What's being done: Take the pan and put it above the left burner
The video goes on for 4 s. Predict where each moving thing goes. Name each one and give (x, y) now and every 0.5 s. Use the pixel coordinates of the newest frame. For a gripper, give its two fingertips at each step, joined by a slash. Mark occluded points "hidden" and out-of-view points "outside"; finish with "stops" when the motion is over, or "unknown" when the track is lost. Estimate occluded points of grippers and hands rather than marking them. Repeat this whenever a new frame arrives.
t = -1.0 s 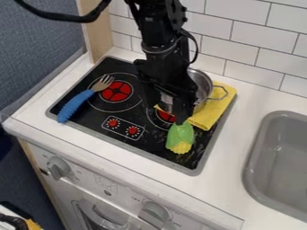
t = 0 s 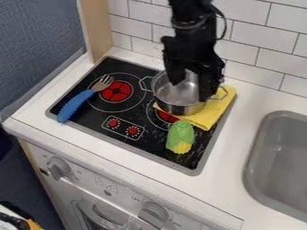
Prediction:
small steel pan: (182, 91) (182, 91) (182, 91) (180, 90) (164, 71) (142, 59) (127, 68) (130, 67) (135, 69)
blue-handled fork: (83, 98) (83, 98) (83, 98) (83, 98) (83, 98) (82, 96) (80, 92) (83, 95) (80, 96)
black robot gripper: (176, 84)/(205, 100) (181, 94)/(206, 112) (187, 107)/(200, 119) (191, 104)/(196, 111) (179, 78)/(183, 84) (158, 63)/(162, 67) (143, 72)/(147, 76) (144, 73)/(150, 78) (143, 78)/(154, 85)

